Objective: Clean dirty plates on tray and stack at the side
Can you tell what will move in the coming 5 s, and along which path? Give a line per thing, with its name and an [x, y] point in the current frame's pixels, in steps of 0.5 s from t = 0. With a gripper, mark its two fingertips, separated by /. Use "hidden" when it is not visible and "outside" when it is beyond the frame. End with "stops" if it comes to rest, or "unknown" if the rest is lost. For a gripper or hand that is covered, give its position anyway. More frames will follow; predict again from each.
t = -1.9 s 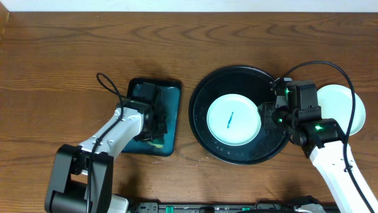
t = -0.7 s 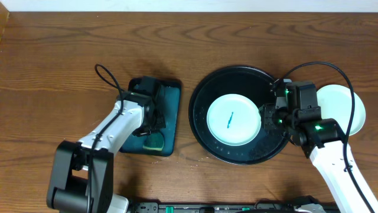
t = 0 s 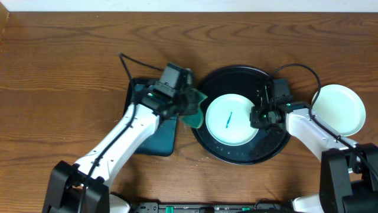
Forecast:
green sponge: [194, 109] [220, 114] [228, 121] [220, 117] [226, 118] [214, 118] [197, 116] [162, 115] [157, 122] [151, 129] [151, 130]
pale mint plate: [233, 120] [231, 120] [230, 119] [228, 118] [229, 119] [228, 120] [226, 122] [228, 122] [230, 113] [231, 105] [235, 105]
robot's left gripper: [204, 97]/[206, 97] [236, 109]/[238, 109] [234, 113]/[235, 113] [220, 105]/[222, 105] [252, 118]/[254, 118] [212, 110]/[213, 110] [200, 98]/[202, 98] [157, 110]/[159, 110] [151, 109]/[167, 104] [150, 104]/[172, 100] [150, 104]/[172, 100]
robot's right gripper: [252, 120]/[257, 120] [255, 121]/[255, 121] [255, 123]/[255, 123] [253, 124]/[253, 124] [254, 123]/[254, 123] [253, 124]/[253, 124] [252, 124]/[252, 124] [254, 121]/[254, 121] [265, 101]/[265, 101] [255, 100]/[255, 100] [251, 104]/[251, 104]

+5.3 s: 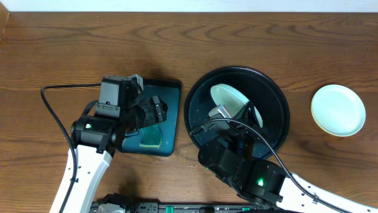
pale mint plate: [237, 106] [232, 104] [232, 102] [279, 101] [333, 102] [338, 109] stops
robot's right gripper: [250, 103]/[250, 103] [245, 102]/[245, 102] [251, 99]/[251, 99] [296, 97]/[296, 97] [360, 118]/[360, 118] [339, 82]/[351, 95] [237, 116]/[260, 111] [238, 126]/[263, 105] [251, 143]/[279, 124] [250, 137]/[279, 119] [250, 137]/[279, 119]

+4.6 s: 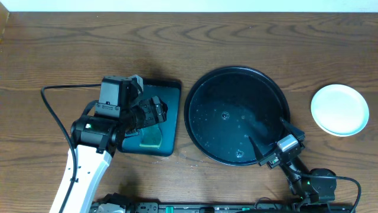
robot's left gripper: [149, 105]/[172, 100] [149, 105]/[172, 101] [120, 93]/[146, 91] [100, 111]/[128, 112] [108, 115]/[134, 115] [110, 117]/[135, 117] stops

